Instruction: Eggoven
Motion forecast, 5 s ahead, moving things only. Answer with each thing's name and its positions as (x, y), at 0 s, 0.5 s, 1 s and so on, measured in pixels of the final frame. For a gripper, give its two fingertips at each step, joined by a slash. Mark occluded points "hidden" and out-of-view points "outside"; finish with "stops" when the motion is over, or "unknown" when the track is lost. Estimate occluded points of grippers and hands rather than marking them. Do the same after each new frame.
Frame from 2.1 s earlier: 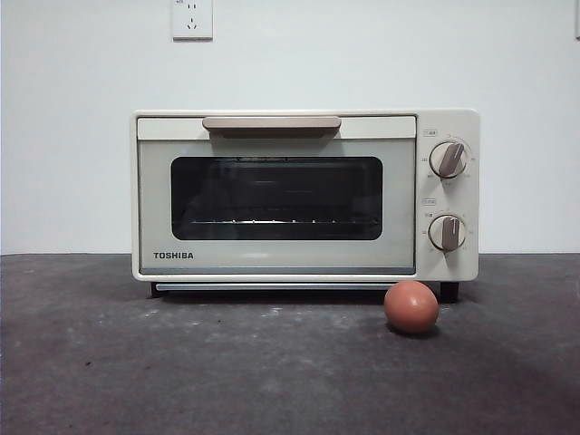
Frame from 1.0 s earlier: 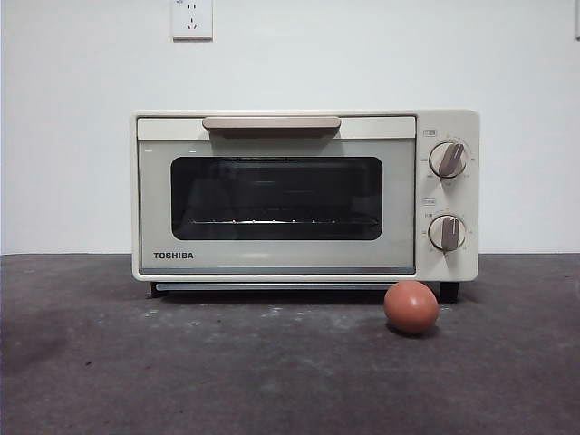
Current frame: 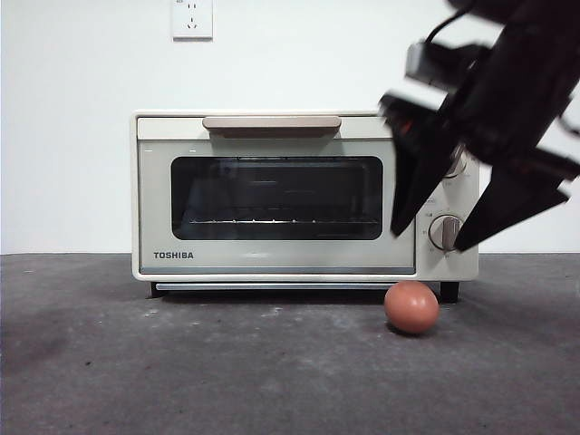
brown egg: (411, 307) (411, 307) (413, 307) (430, 210) (470, 94) (511, 23) (515, 19) (515, 19) (515, 19) (505, 27) (443, 87)
toaster oven door: (276, 195) (276, 195) (276, 195) (276, 195) (276, 195) (276, 195) (276, 195) (276, 195) (274, 197) (267, 297) (267, 299)
left gripper: outside outside outside (70, 48)/(74, 40) (125, 58)/(130, 51) (210, 81)/(215, 75) (235, 113)/(241, 108) (250, 121)/(256, 117) (282, 139)/(288, 134) (279, 162)/(287, 155) (179, 39)/(186, 32)
right gripper: (395, 234)/(459, 248) (379, 304)/(442, 314) (378, 319)/(436, 324) (393, 219)/(452, 226) (427, 102)/(483, 120) (464, 31)/(511, 61) (467, 30)/(514, 60) (467, 30)/(514, 60) (468, 31)/(515, 60) (459, 38)/(506, 67) (403, 91)/(449, 116)

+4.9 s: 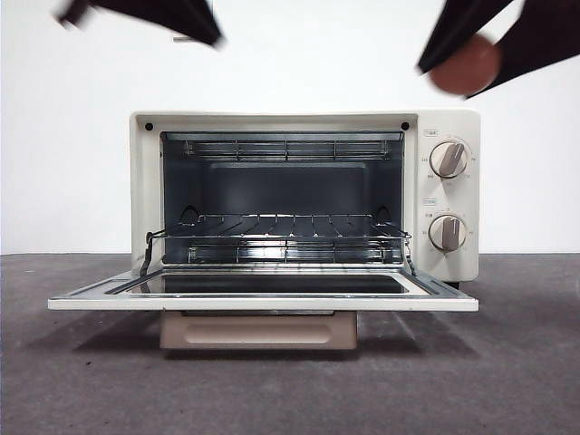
brown egg: (464, 63) (363, 175) (356, 202) (354, 211) (353, 212) (352, 213) (352, 213) (352, 213) (352, 211) (350, 202) (345, 195)
toaster oven door: (267, 299) (267, 299) (267, 299) (267, 299) (267, 299) (267, 299) (267, 299) (267, 299) (267, 292) (269, 250) (274, 195)
left gripper: (215, 46)/(222, 39) (41, 12)/(50, 5) (26, 29)/(37, 21) (21, 35)/(33, 26) (21, 36)/(32, 27) (27, 43)/(38, 34) (61, 110)/(68, 102) (74, 273)/(80, 265) (99, 324)/(104, 316) (113, 272)/(117, 264) (132, 188)/(135, 180)
right gripper: (421, 69)/(467, 97) (332, 177)/(380, 189) (326, 205)/(373, 215) (325, 216)/(373, 224) (323, 211)/(374, 220) (328, 174)/(380, 188) (367, 53)/(411, 79) outside outside outside outside

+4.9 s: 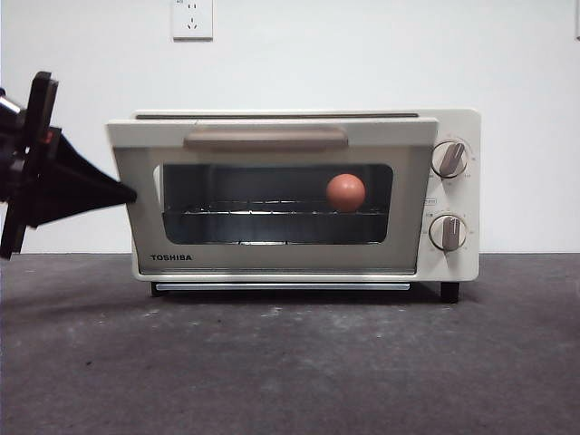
left gripper: (133, 200)/(136, 193) (130, 156)/(132, 149) (114, 117)/(116, 109) (54, 84)/(58, 75) (14, 54)/(18, 44) (7, 50)/(11, 40) (7, 52)/(10, 42) outside outside outside outside
right gripper: outside outside outside (513, 6)/(519, 14) (473, 21)/(480, 31) (473, 35)/(479, 45) stops

